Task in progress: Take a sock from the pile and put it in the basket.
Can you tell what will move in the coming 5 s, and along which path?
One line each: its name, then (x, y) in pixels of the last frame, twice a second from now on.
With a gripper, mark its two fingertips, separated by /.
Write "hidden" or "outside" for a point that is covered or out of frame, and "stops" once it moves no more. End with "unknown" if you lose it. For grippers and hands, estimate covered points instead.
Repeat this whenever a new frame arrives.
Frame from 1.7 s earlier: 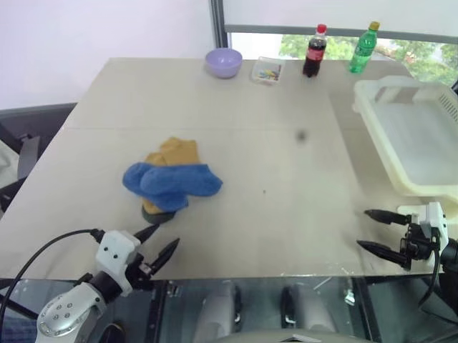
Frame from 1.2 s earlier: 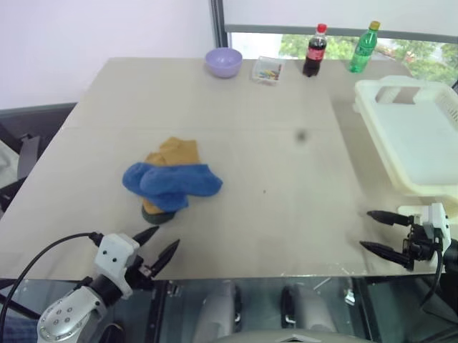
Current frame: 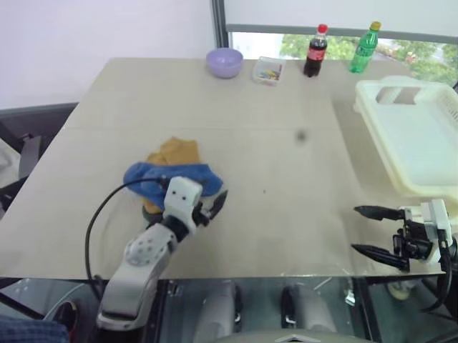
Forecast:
blue sock: (182, 179) (183, 179) (205, 182) (252, 187) (277, 189) (278, 193) (278, 202) (278, 210) stops
left gripper: (203, 184)/(228, 189) (207, 185)/(220, 188) (229, 189)/(234, 191) (277, 197)/(285, 204) (284, 180)/(299, 192) (255, 161)/(269, 171) (254, 180)/(265, 193) (249, 187)/(260, 203) (228, 186)/(243, 202) (174, 200)/(201, 207) (176, 203)/(195, 209)
right gripper: (354, 208)/(351, 245) (352, 207)/(348, 245) (351, 206)/(346, 243) (348, 205)/(343, 242) (338, 205)/(330, 238) (319, 198)/(306, 225) (311, 200)/(298, 228) (317, 207)/(307, 239) (330, 200)/(322, 235) (326, 194)/(319, 229) (322, 192)/(316, 227)

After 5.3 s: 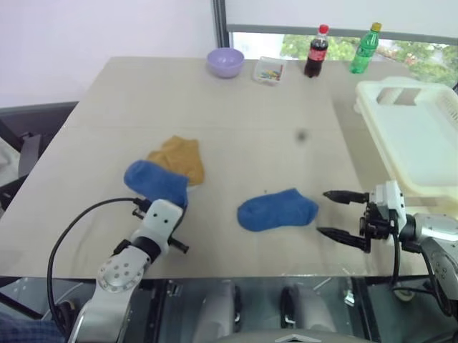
blue sock: (157, 185) (198, 171) (242, 157) (270, 155) (269, 156) (271, 157) (266, 157) (264, 157) (265, 168) (269, 186) (274, 196)
left gripper: (181, 205)/(185, 207) (224, 176)/(228, 178) (268, 151)/(272, 153) (294, 152)/(307, 158) (263, 129)/(280, 132) (238, 140)/(253, 144) (238, 147)/(252, 152) (241, 150)/(245, 152) (237, 164)/(240, 166) (234, 185)/(238, 187) (240, 196)/(244, 198)
right gripper: (322, 194)/(316, 228) (324, 188)/(316, 222) (331, 179)/(321, 212) (356, 176)/(340, 203) (331, 164)/(311, 182) (308, 163)/(288, 168) (293, 168)/(291, 170) (290, 167)/(289, 169) (297, 173)/(295, 176) (307, 187)/(306, 189) (311, 195)/(309, 197)

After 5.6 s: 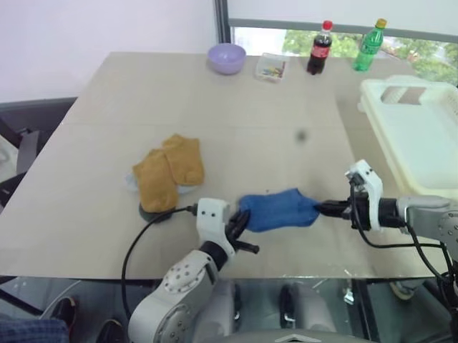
left gripper: (247, 209)/(250, 212) (252, 207)/(255, 209) (260, 207)/(264, 209) (261, 208)/(264, 210) (259, 208)/(262, 211) (259, 209)/(262, 211) (260, 210)/(263, 211) (260, 210)/(263, 212) (253, 209)/(260, 212) (236, 211)/(261, 216) (263, 216)/(276, 206)
right gripper: (314, 205)/(313, 207) (318, 204)/(317, 206) (321, 197)/(320, 199) (326, 195)/(316, 204) (306, 186)/(294, 211) (289, 185)/(282, 217) (287, 190)/(284, 219) (285, 195)/(286, 222) (285, 194)/(285, 221) stops

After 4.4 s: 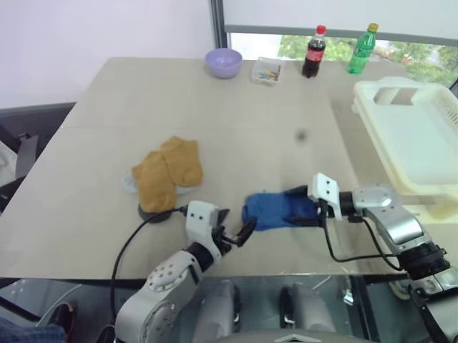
blue sock: (281, 211) (285, 211) (286, 209) (287, 207) (283, 208) (285, 207) (289, 207) (296, 206) (305, 206) (310, 209) (308, 210)
blue sock: (283, 209) (288, 209) (288, 207) (288, 205) (285, 206) (286, 205) (291, 205) (297, 204) (306, 204) (310, 207) (308, 208)
left gripper: (230, 209)/(257, 218) (262, 216)/(276, 207) (266, 218)/(276, 199) (267, 211)/(278, 192) (261, 210)/(272, 199) (263, 205)/(274, 187) (273, 196)/(281, 182) (287, 185)/(292, 178) (303, 181)/(307, 176) (323, 189)/(327, 186) (320, 189)/(324, 184)
right gripper: (283, 191)/(283, 219) (283, 193)/(282, 219) (281, 192)/(281, 218) (281, 191)/(280, 217) (280, 191)/(279, 217) (279, 190)/(278, 216) (284, 190)/(282, 215) (297, 189)/(295, 214) (325, 187)/(320, 213) (326, 190)/(319, 210) (317, 201)/(313, 212)

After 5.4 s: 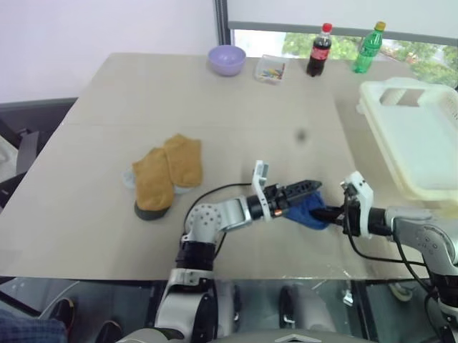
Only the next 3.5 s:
blue sock: (306, 211) (306, 207) (319, 196) (354, 178) (393, 159) (425, 143) (416, 139) (416, 139)
blue sock: (307, 209) (306, 206) (319, 195) (354, 176) (393, 157) (425, 141) (415, 138) (415, 138)
left gripper: (318, 189)/(322, 183) (287, 188)/(298, 212) (284, 189)/(298, 220) (299, 176)/(316, 207) (317, 159)/(336, 191) (328, 146)/(349, 178) (292, 154)/(311, 182) (225, 209)/(247, 232)
right gripper: (311, 210)/(309, 213) (310, 210)/(309, 212) (323, 199)/(322, 201) (359, 176)/(359, 178) (400, 150)/(401, 153) (437, 133)/(439, 139) (411, 101)/(386, 115) (341, 189)/(327, 209)

